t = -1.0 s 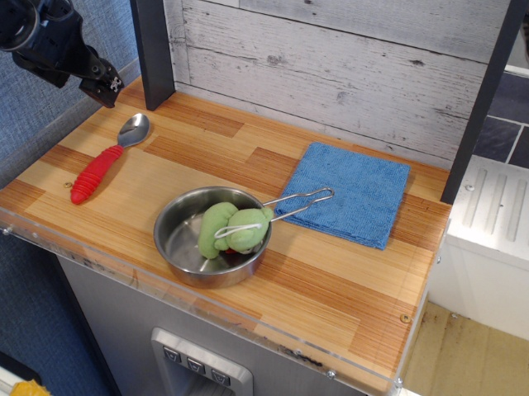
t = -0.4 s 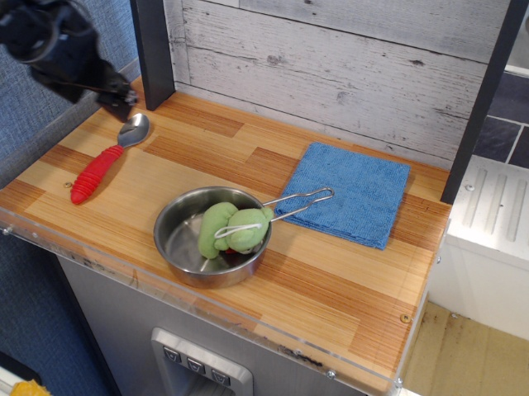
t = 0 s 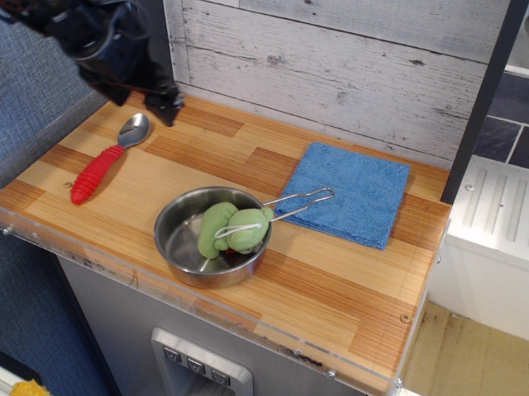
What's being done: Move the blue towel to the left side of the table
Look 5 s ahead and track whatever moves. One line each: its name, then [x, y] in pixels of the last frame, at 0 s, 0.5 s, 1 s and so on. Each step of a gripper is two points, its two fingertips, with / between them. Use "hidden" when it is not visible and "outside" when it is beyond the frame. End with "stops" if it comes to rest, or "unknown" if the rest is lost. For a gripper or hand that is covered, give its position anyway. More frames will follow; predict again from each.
blue towel: [345, 194] [345, 194] [345, 194] [345, 194] [345, 194] [345, 194] [345, 194] [337, 190] [322, 185] [290, 165] [253, 139]
black robot gripper: [119, 105]/[169, 125] [194, 113]/[245, 135] [267, 120]/[321, 144] [303, 145]/[357, 169] [320, 166]/[374, 189] [314, 171]/[366, 196] [310, 181]/[358, 209] [301, 178]/[348, 205] [287, 175]/[334, 201] [257, 158]/[303, 181] [223, 133]/[265, 151]

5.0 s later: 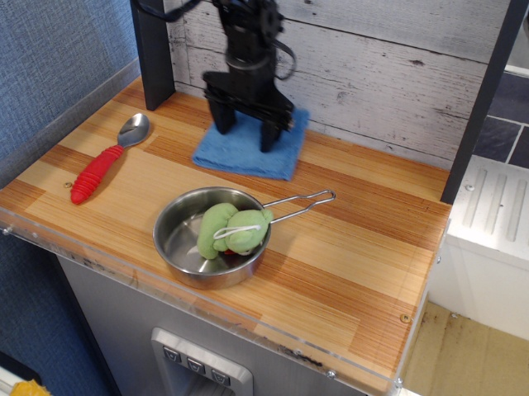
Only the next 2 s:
blue towel: [253, 139] [213, 122] [186, 116] [188, 118] [189, 120]
black robot gripper: [223, 133]/[265, 151] [184, 119]/[226, 134] [155, 113]/[198, 127] [148, 89]/[194, 104] [138, 56]/[189, 73]

